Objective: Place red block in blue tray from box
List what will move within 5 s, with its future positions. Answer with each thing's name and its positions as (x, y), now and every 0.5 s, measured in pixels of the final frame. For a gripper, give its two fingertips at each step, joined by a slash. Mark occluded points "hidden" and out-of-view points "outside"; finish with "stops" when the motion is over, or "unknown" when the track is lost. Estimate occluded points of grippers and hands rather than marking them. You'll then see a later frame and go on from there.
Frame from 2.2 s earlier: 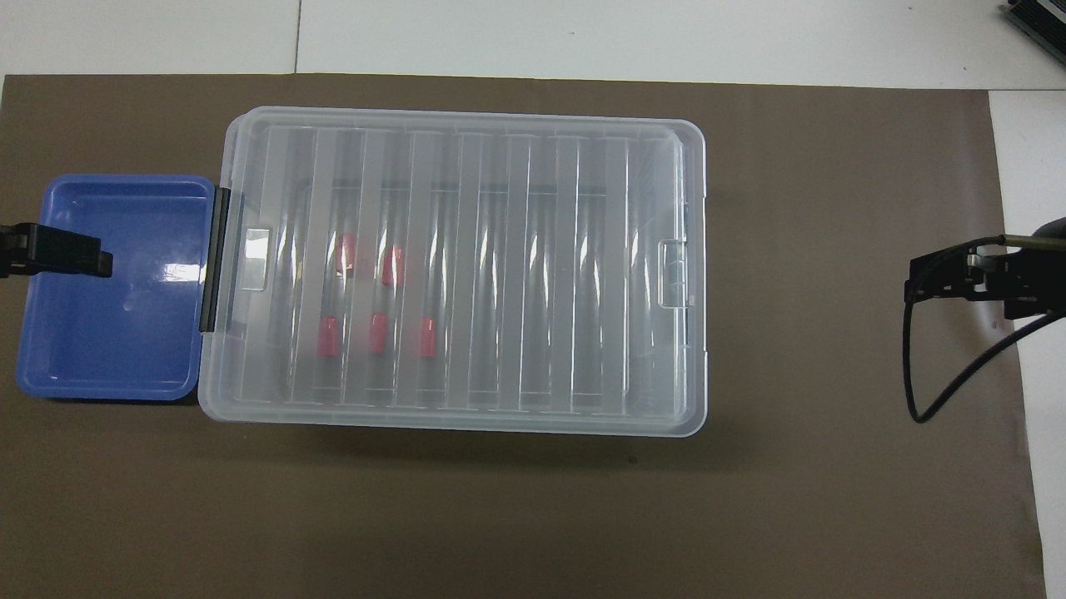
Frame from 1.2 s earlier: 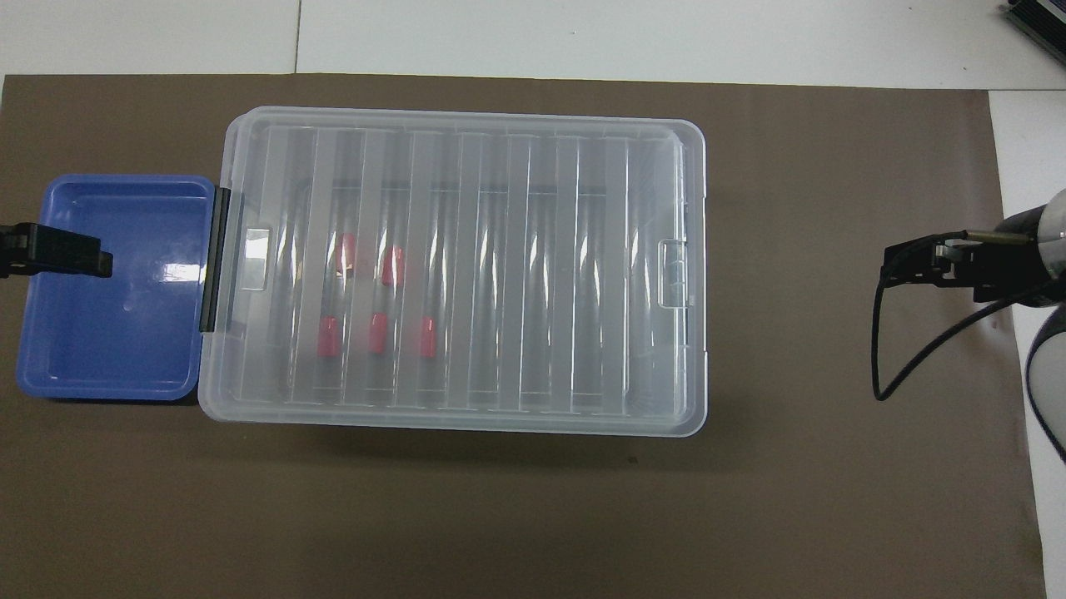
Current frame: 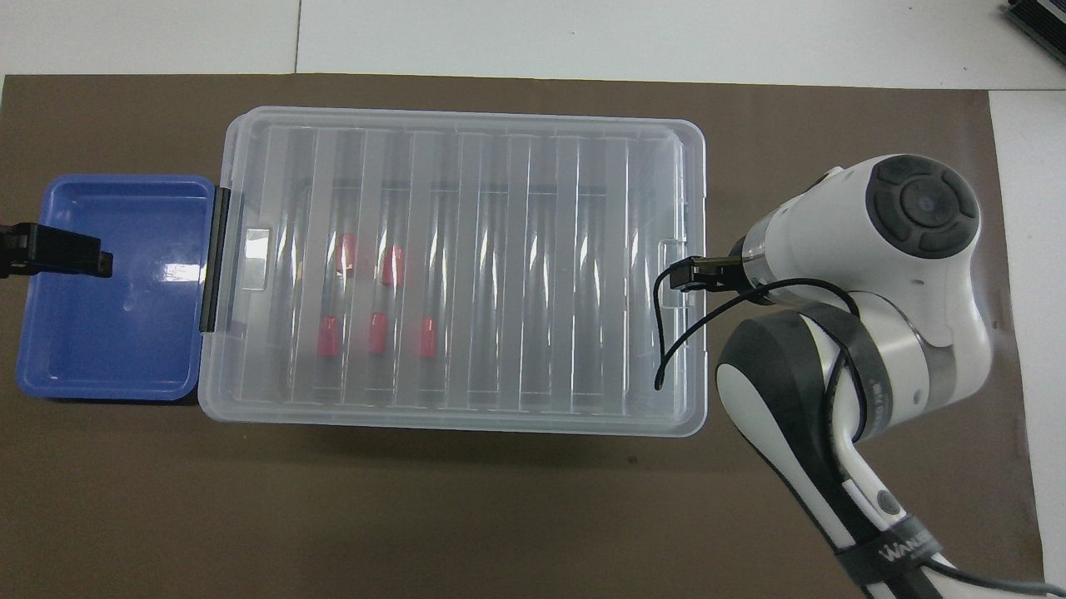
clear ribbed plastic lid: (460, 271) (460, 271) (482, 270) (515, 270) (588, 272) (631, 275) (651, 276) stops
robot's left gripper: (101, 262)/(3, 263) (101, 262)/(3, 263) (101, 262)/(3, 263) (101, 262)/(3, 263) (101, 262)/(3, 263) (107, 261)/(9, 262) (185, 221)/(94, 238) (338, 213)/(265, 230) (356, 238)/(293, 255) (376, 239)/(319, 255) (364, 236)/(306, 247)
robot's right gripper: (759, 284)/(689, 282) (760, 290)/(691, 294) (778, 284)/(710, 294) (829, 273)/(763, 287) (874, 272)/(810, 290) (921, 275)/(860, 298) (933, 278)/(874, 302) (952, 293)/(880, 310) (954, 313)/(867, 309) (983, 295)/(887, 286) (979, 295)/(884, 286)

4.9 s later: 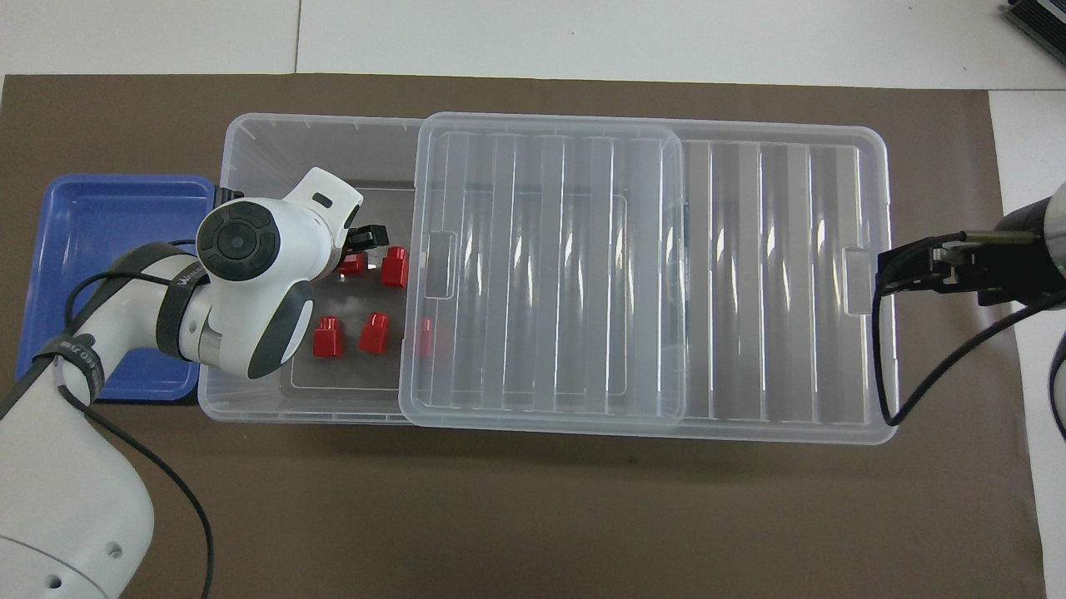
red block: (350, 256) (350, 256) (349, 258) (343, 257) (316, 241) (233, 227) (121, 223) (100, 244) (122, 266) (132, 279) (157, 293)
robot's left gripper: (365, 236)/(308, 248) (368, 238)/(311, 249) (363, 240)/(321, 248) (353, 243)/(332, 247) (325, 218)/(302, 224) (264, 208)/(237, 214) (128, 202)/(98, 201) (119, 227)/(92, 226) (137, 253)/(112, 253) (156, 269)/(133, 268) (172, 279)/(151, 277)
robot's right gripper: (980, 295)/(884, 285) (979, 296)/(884, 286) (979, 296)/(884, 286) (972, 295)/(877, 287) (974, 295)/(879, 287) (992, 294)/(896, 284) (1001, 295)/(905, 283) (988, 289)/(920, 279) (957, 273)/(955, 272) (934, 256)/(933, 256) (914, 236)/(914, 235)

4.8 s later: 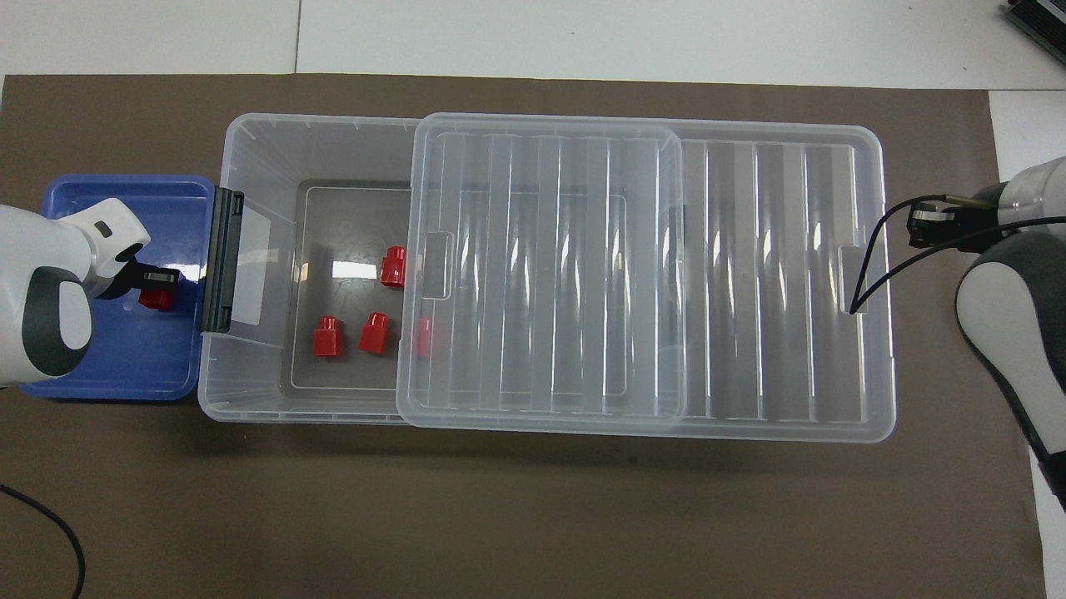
clear ribbed plastic lid: (646, 276) (646, 276) (644, 276) (602, 274) (556, 273) (494, 271) (480, 271) (462, 271) stops
robot's left gripper: (171, 278)/(149, 277) (172, 279)/(151, 277) (186, 280)/(136, 274) (168, 259)/(105, 251) (152, 236)/(80, 222) (194, 237)/(123, 216) (174, 237)/(96, 214) (153, 248)/(70, 226) (148, 251)/(64, 228) (152, 251)/(68, 228) (162, 252)/(79, 227)
robot's right gripper: (918, 239)/(917, 239) (909, 235)/(908, 235) (882, 233)/(881, 233) (844, 233)/(843, 233) (795, 237)/(795, 237) (742, 248)/(742, 248) (721, 253)/(721, 253) (714, 255)/(714, 255) (735, 256)/(734, 256) (827, 251)/(810, 250) (973, 256)/(892, 241)

